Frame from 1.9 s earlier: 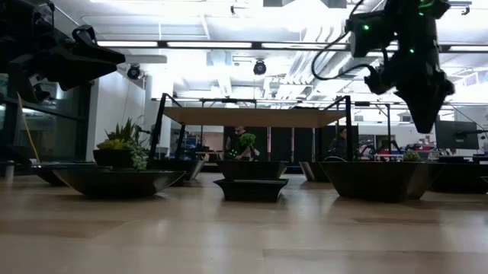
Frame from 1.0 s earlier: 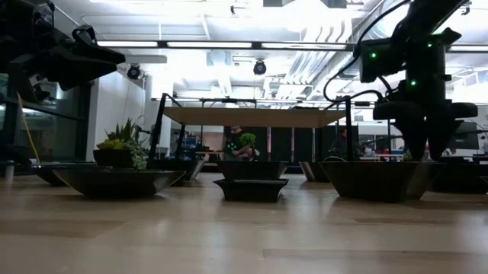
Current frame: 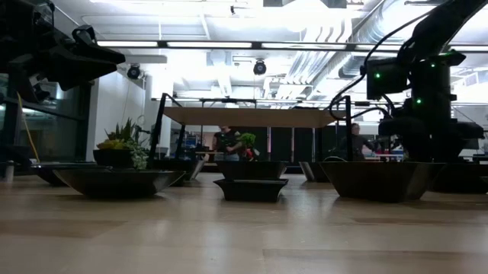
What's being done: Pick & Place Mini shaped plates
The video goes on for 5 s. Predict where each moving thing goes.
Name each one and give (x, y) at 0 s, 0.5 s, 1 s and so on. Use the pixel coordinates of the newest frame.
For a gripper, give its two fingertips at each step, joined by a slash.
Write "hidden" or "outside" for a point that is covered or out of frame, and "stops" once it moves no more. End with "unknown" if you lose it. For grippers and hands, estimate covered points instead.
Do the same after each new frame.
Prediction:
black shallow curved dish: hidden hidden hidden hidden hidden hidden (325, 50) (303, 22) (276, 34) (256, 76) (252, 91)
robot's right gripper: (424, 180)/(441, 179) (422, 179)/(436, 179) (426, 179)/(430, 179) (422, 171)/(423, 171) (407, 142)/(407, 142) (370, 109)/(370, 109) (335, 60)/(335, 60) (315, 29)/(315, 29) (283, 40)/(283, 40) (266, 82)/(267, 82) (267, 94)/(267, 94)

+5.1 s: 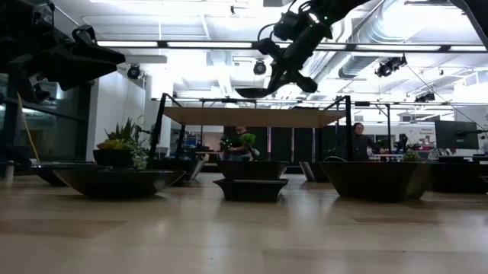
black shallow curved dish: (252, 93) (252, 94) (252, 98) (254, 100) (257, 102) stops
robot's right gripper: (266, 94)/(266, 94) (266, 94)/(267, 95) (267, 97)/(268, 98) (272, 101)/(273, 101) (273, 102)/(274, 102) (272, 102)/(273, 102) (271, 102)/(272, 102) (273, 112)/(274, 112) (269, 108)/(274, 112) (272, 91)/(278, 97) (315, 87)/(321, 90)

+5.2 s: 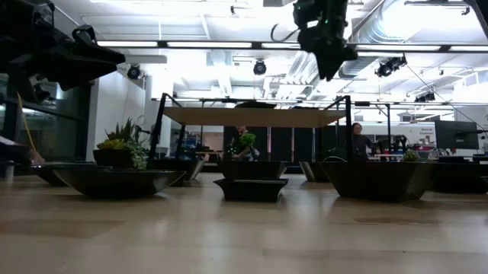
black angular mini plate: (456, 178) (456, 178) (456, 178) (456, 178) (456, 178) (456, 178) (456, 178) (448, 176) (434, 172) (416, 156) (415, 148)
robot's right gripper: (325, 79)/(330, 81) (348, 66)/(353, 68) (407, 92)/(409, 96) (449, 133)/(448, 137) (441, 139)/(437, 144) (429, 148)/(425, 151) (447, 175)/(438, 175) (448, 176)/(443, 176) (443, 175)/(442, 175) (411, 151)/(411, 151) (414, 144)/(414, 144)

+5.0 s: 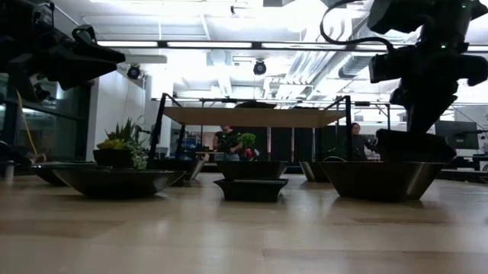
black angular mini plate: (415, 148) (390, 125) (343, 80) (274, 34) (240, 33) (237, 31) (233, 29) (222, 31) (214, 34) stops
robot's left gripper: (122, 63)/(114, 72) (121, 57)/(113, 65) (126, 52)/(120, 59) (123, 24)/(122, 32) (129, 25)/(128, 27) (165, 33)/(168, 36) (200, 31)/(207, 38) (195, 36)/(203, 41) (190, 37)/(199, 42) (194, 38)/(203, 42) (198, 40)/(199, 40)
robot's right gripper: (414, 144)/(414, 144) (415, 139)/(415, 139) (338, 65)/(338, 65) (287, 41)/(287, 41) (247, 27)/(247, 27) (246, 27)/(246, 27) (251, 29)/(251, 29) (239, 31)/(239, 31) (232, 36)/(232, 36) stops

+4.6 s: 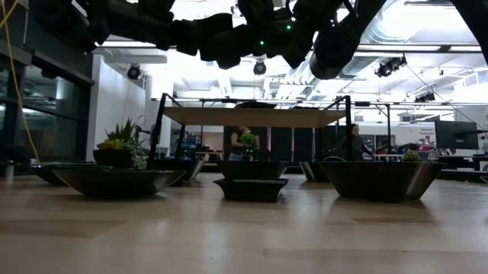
black angular mini plate: (212, 37) (211, 37) (210, 42) (207, 51) (205, 61) (202, 70) (202, 79) (203, 89) (203, 96) stops
robot's left gripper: (195, 39)/(202, 41) (198, 40)/(198, 40) (199, 41)/(199, 41) (189, 29)/(189, 29) (191, 38)/(191, 38) (196, 69)/(196, 69) (197, 73)/(197, 73) (196, 89)/(196, 89) (199, 95)/(199, 95) stops
robot's right gripper: (232, 35)/(232, 35) (231, 37)/(231, 37) (228, 42)/(235, 40) (245, 29)/(260, 22) (264, 35)/(278, 25) stops

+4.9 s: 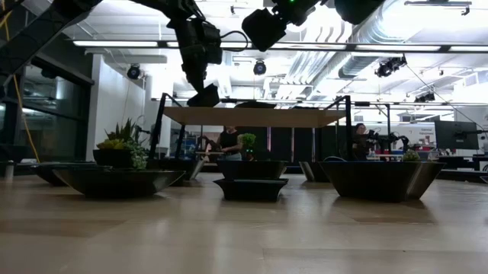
black angular mini plate: (203, 97) (207, 101) (212, 104) stops
robot's left gripper: (199, 95)/(199, 95) (199, 96)/(199, 95) (201, 98)/(200, 97) (193, 82)/(192, 82) (181, 66)/(177, 65) (160, 74)/(154, 73) (158, 77)/(150, 79) (160, 117)/(150, 121) (161, 147)/(151, 152) (159, 157)/(150, 162) (162, 162)/(153, 168)
robot's right gripper: (266, 33)/(280, 23) (266, 34)/(279, 23) (266, 34)/(279, 24) (268, 32)/(281, 22) (273, 32)/(285, 21) (279, 21)/(291, 10) (308, 35)/(315, 36) (327, 78)/(334, 77) (329, 82)/(335, 81) stops

